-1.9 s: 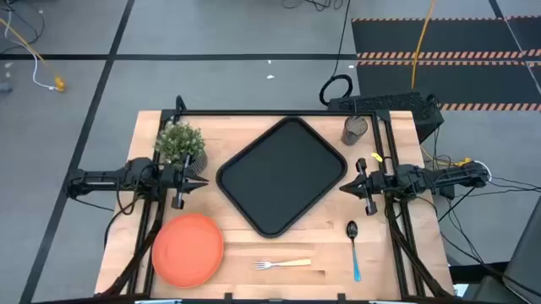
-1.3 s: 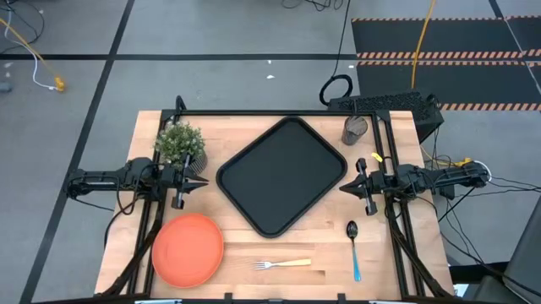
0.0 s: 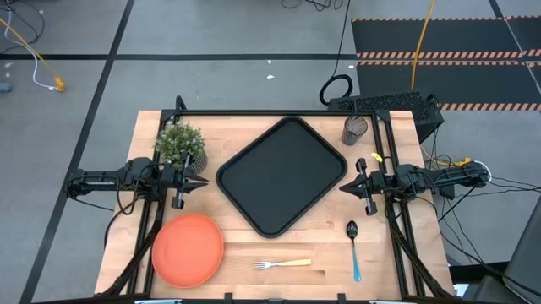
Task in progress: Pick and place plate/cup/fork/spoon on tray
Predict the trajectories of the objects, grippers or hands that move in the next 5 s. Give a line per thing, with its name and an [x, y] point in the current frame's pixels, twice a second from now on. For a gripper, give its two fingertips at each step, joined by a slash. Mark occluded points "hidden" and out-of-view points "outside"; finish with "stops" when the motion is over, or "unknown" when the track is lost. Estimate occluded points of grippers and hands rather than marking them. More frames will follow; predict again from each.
robot's left gripper: [209, 182]/[208, 185] [209, 182]/[208, 184] [207, 180]/[207, 182] [203, 174]/[203, 177] [211, 169]/[212, 172] [218, 160]/[219, 163] [242, 163]/[242, 166] [238, 181]/[237, 183] [220, 202]/[218, 205] [217, 211]/[210, 220] [216, 216]/[209, 225]
robot's right gripper: [338, 190]/[338, 190] [338, 190]/[338, 190] [343, 184]/[343, 184] [343, 181]/[343, 181] [337, 182]/[337, 182] [339, 169]/[339, 169] [335, 169]/[335, 169] [332, 169]/[332, 169] [331, 173]/[331, 171] stops

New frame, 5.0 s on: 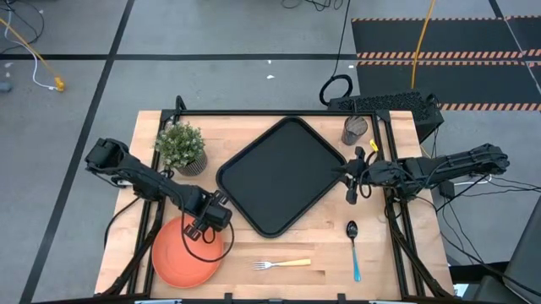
orange plate: [188, 250] [194, 250] [219, 236] [242, 218] [259, 187] [270, 181] [277, 181] stops
robot's left gripper: [216, 216]/[209, 225] [212, 222]/[211, 222] [230, 202]/[230, 202] [242, 183]/[242, 183] [251, 150]/[251, 150] [270, 147]/[270, 147] [275, 150]/[275, 150] [275, 145]/[275, 151] [275, 136]/[274, 143] [288, 125]/[289, 133] [294, 126]/[295, 135]
robot's right gripper: [330, 174]/[331, 170] [331, 168]/[333, 163] [330, 166]/[332, 162] [330, 167]/[332, 162] [330, 167]/[332, 162] [331, 167]/[332, 163] [332, 168]/[334, 164] [332, 168]/[334, 164] [333, 169]/[335, 165] [333, 169]/[335, 165] [340, 171]/[342, 168]

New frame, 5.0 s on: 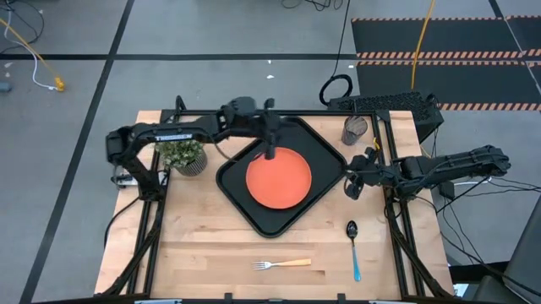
robot's left gripper: [294, 126]/[295, 135] [281, 119]/[281, 129] [266, 123]/[266, 132] [260, 117]/[260, 126] [231, 117]/[231, 127] [222, 118]/[222, 127] [223, 118]/[223, 128] [223, 119]/[223, 129] [223, 119]/[223, 128] [223, 118]/[223, 128] [217, 111]/[218, 121]
robot's right gripper: [340, 171]/[342, 168] [332, 153]/[334, 149] [319, 126]/[322, 123] [324, 124]/[327, 121] [343, 129]/[346, 126] [349, 128]/[353, 126] [344, 130]/[352, 125] [345, 133]/[354, 128] [353, 136]/[355, 135] [338, 129]/[339, 129] [297, 142]/[297, 142]

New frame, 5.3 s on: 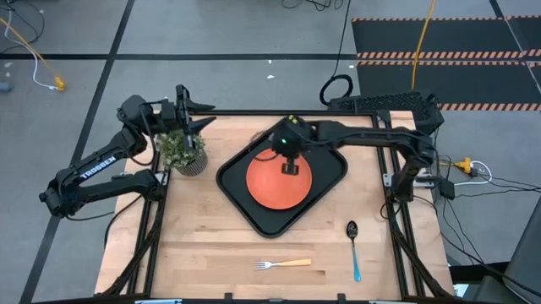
dark translucent cup: [280, 141] [289, 121] [276, 133] [258, 149] [287, 125] [294, 124] [292, 127] stops
robot's right gripper: [281, 147]/[281, 147] [287, 125]/[287, 125] [275, 133]/[275, 133] [257, 154]/[257, 154] [283, 123]/[283, 123] [292, 130]/[292, 129] [289, 131]/[290, 131] [290, 132]/[291, 131] [289, 133]/[291, 130] [282, 128]/[284, 123] [292, 129]/[295, 124]

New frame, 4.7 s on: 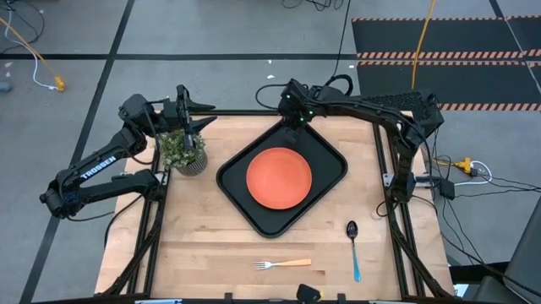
orange plate: [279, 178] [279, 178] [279, 178] [279, 178] [279, 178] [280, 180] [277, 187] [275, 194] stops
dark translucent cup: [292, 127] [292, 127] [292, 127] [292, 127] [292, 127] [294, 130] [300, 137] [304, 145] [306, 149] stops
black tray: [281, 177] [281, 177] [281, 177] [281, 177] [281, 177] [283, 179] [282, 186] [281, 193] stops
robot's right gripper: [284, 128]/[286, 123] [311, 134]/[314, 129] [328, 147]/[331, 142] [328, 150]/[332, 146] [327, 150]/[331, 146] [332, 158]/[336, 154] [333, 169]/[337, 167] [333, 182]/[338, 179] stops

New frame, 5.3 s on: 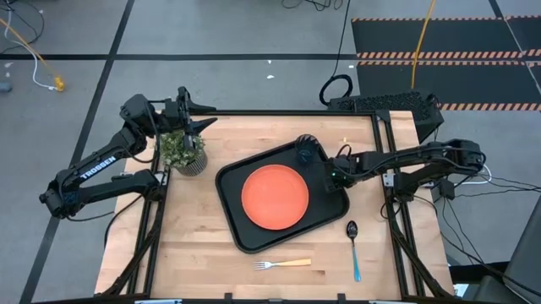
dark translucent cup: [307, 149] [307, 152] [307, 155] [307, 155] [309, 155] [313, 152] [315, 152] [316, 153] stops
robot's right gripper: [335, 186]/[338, 185] [336, 191]/[338, 191] [334, 192]/[337, 192] [334, 193]/[336, 192] [336, 193]/[338, 193] [335, 194]/[337, 194] [335, 195]/[337, 195] stops

